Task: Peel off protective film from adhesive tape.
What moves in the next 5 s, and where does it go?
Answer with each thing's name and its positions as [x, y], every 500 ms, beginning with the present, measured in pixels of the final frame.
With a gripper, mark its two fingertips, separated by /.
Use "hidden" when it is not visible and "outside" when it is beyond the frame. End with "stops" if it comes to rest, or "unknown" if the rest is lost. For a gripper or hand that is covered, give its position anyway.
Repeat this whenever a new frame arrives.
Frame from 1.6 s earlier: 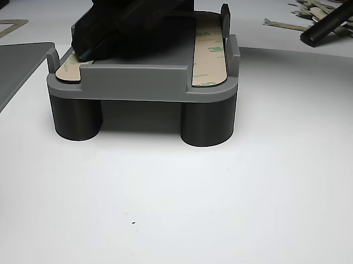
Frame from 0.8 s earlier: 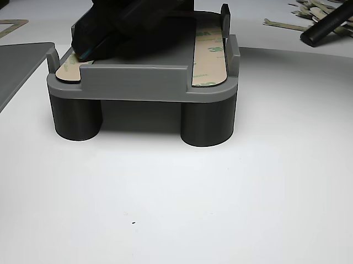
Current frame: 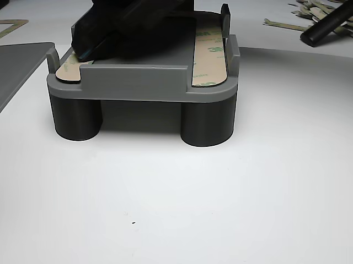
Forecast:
left gripper: outside outside outside outside [19, 51]/[24, 48] [21, 77]/[25, 74] [28, 90]/[33, 88] [40, 91]/[44, 88] [51, 91]/[56, 89] [55, 93]/[60, 90] [56, 94]/[61, 91]

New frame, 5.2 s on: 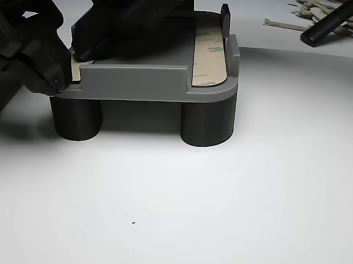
left gripper: [57, 94]/[61, 91] [57, 94]/[62, 92] [58, 95]/[62, 93] [58, 94]/[63, 92] [58, 92]/[63, 90] [58, 92]/[63, 89] [58, 91]/[63, 89] [58, 90]/[62, 88] [56, 89]/[61, 87] [57, 86]/[61, 83] [59, 80]/[63, 77]

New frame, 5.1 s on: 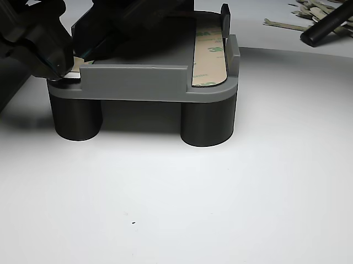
left gripper: [60, 79]/[64, 76] [62, 78]/[66, 75] [61, 79]/[65, 76] [57, 82]/[61, 80] [52, 86]/[56, 83] [41, 76]/[45, 73] [25, 58]/[30, 55] [9, 40]/[15, 36] outside outside outside

